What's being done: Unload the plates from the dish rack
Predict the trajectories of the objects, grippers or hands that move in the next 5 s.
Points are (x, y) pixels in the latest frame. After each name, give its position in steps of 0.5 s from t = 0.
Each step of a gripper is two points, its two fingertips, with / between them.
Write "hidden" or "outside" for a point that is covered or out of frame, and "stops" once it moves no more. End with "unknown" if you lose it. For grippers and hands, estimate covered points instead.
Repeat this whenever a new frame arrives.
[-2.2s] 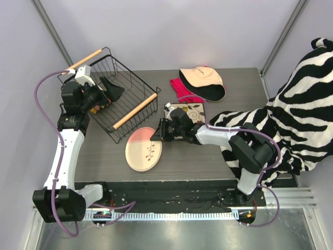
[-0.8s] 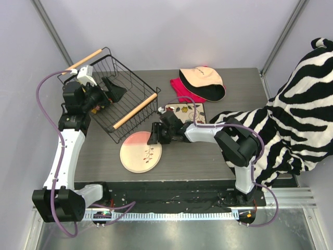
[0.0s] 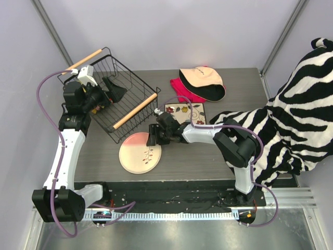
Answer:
robot's left gripper: (112, 92)/(126, 89) (112, 92)/(126, 89) (111, 93)/(126, 90) (104, 96)/(120, 91) (91, 97)/(107, 87) (96, 97)/(109, 86) (98, 92)/(111, 80) (99, 91)/(112, 80) (100, 90)/(113, 80) (99, 87)/(110, 77) (96, 86)/(103, 79)
robot's right gripper: (148, 145)/(156, 144) (150, 146)/(158, 144) (149, 146)/(159, 142) (147, 139)/(156, 135) (156, 113)/(165, 110) (178, 94)/(186, 92) (181, 95)/(188, 94) (182, 95)/(190, 94) stops

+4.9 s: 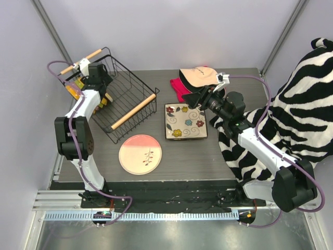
yellow and cream plate: (99, 89) (99, 89) (100, 89) (100, 88) (104, 78) (114, 71) (118, 86) (119, 98) (123, 102) (127, 103) (129, 104)
robot's left gripper: (96, 86)/(105, 78) (95, 84)/(97, 83) (96, 84)/(98, 82) (98, 80)/(100, 78) (100, 72)/(103, 71) (110, 66)/(113, 65) (122, 76)/(125, 77) (120, 93)/(123, 95) (126, 98)/(129, 100) (129, 100)/(132, 102) (137, 103)/(139, 106)
robot's right gripper: (183, 95)/(191, 94) (183, 95)/(191, 94) (184, 95)/(191, 94) (184, 95)/(191, 94) (184, 96)/(192, 95) (185, 95)/(192, 94) (181, 94)/(188, 95) (152, 91)/(161, 94) (142, 87)/(151, 93) (134, 89)/(144, 97) (131, 95)/(140, 102)

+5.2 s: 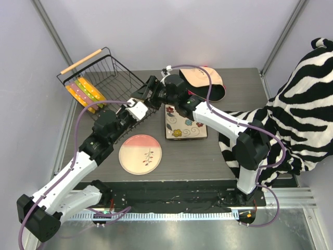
yellow and cream plate: (129, 104) (132, 103) (133, 104) (134, 103) (136, 101) (147, 110) (157, 120) (159, 133) (160, 146) (158, 147) (155, 149)
robot's left gripper: (138, 104)/(140, 106) (142, 108)/(144, 111) (147, 107)/(153, 116) (148, 94)/(163, 111) (120, 82)/(138, 85) (115, 84)/(132, 84) (115, 85)/(133, 85) (118, 87)/(135, 86) stops
robot's right gripper: (132, 96)/(141, 103) (137, 101)/(141, 104) (143, 104)/(145, 106) (144, 102)/(145, 103) (146, 98)/(148, 99) (156, 94)/(158, 94) (165, 112)/(167, 112) (169, 130)/(170, 130) (166, 138)/(168, 138) (162, 140)/(164, 140) (160, 141)/(164, 142)

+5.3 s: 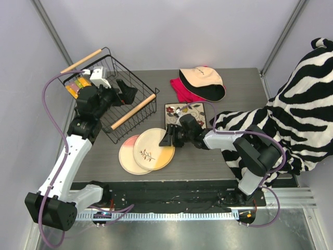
yellow and cream plate: (154, 149) (154, 150) (151, 152) (150, 152) (149, 153) (147, 153) (144, 154) (142, 154) stops
robot's right gripper: (160, 145)/(166, 145) (159, 148)/(168, 148) (157, 149)/(166, 149) (154, 150)/(165, 149) (156, 149)/(168, 148) (157, 148)/(168, 147) (152, 145)/(163, 144) (151, 145)/(162, 144) (153, 146)/(164, 145) (151, 149)/(162, 147) (150, 149)/(162, 147)

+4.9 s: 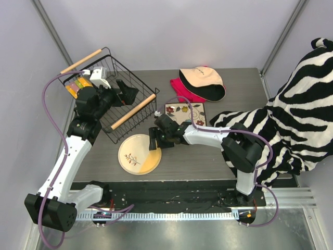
robot's left gripper: (121, 89)/(137, 89) (108, 91)/(127, 88) (85, 95)/(100, 84) (89, 92)/(102, 82) (87, 92)/(100, 82) (88, 91)/(101, 81) (90, 88)/(102, 78) (92, 91)/(98, 84) (93, 90)/(96, 88) (97, 89)/(100, 87) (99, 92)/(102, 90)
robot's right gripper: (150, 149)/(161, 147) (152, 133)/(165, 131) (169, 96)/(181, 97) (178, 95)/(189, 96) stops

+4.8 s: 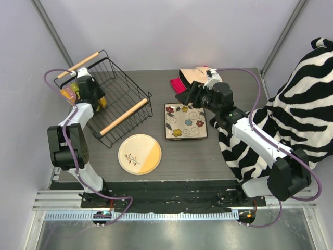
orange dotted plate: (94, 93) (94, 94) (90, 97) (86, 84) (87, 76) (114, 67) (134, 82) (140, 86) (145, 89) (148, 91) (149, 94)
robot's left gripper: (98, 91)/(102, 89) (99, 92)/(102, 91) (93, 93)/(96, 91) (83, 81)/(85, 78) (86, 77)/(89, 75) (113, 71)/(117, 72) (134, 88)/(138, 91) (143, 96)/(147, 99) (148, 99)/(151, 103) (152, 104)/(155, 108) (152, 99)/(161, 110)
robot's right gripper: (177, 96)/(187, 97) (177, 96)/(187, 97) (177, 96)/(188, 97) (178, 96)/(188, 98) (178, 96)/(188, 98) (176, 94)/(186, 96) (163, 87)/(169, 89) (142, 87)/(151, 90) (144, 86)/(155, 90) (151, 92)/(156, 95) (152, 94)/(157, 97)

